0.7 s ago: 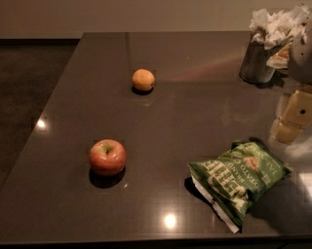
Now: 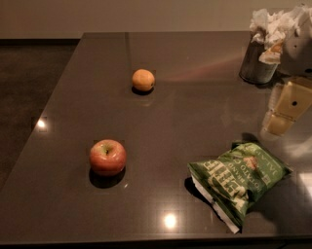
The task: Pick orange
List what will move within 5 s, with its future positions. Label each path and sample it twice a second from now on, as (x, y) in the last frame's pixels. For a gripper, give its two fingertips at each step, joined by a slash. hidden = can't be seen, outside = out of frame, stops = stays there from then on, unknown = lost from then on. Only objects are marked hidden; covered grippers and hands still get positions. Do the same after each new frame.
orange: (143, 80) (143, 80) (143, 80) (143, 80) (143, 80) (143, 80) (143, 80) (143, 80) (147, 76) (151, 71) (152, 65)
robot gripper: (267, 138)/(261, 59) (232, 128)/(231, 59) (197, 119)/(202, 58) (166, 110)/(177, 58) (150, 107)/(165, 59) (137, 104)/(155, 61) (132, 100)/(150, 62) (135, 94)/(146, 69) (141, 88)/(148, 68) (146, 83)/(152, 61) (149, 80)/(154, 54)

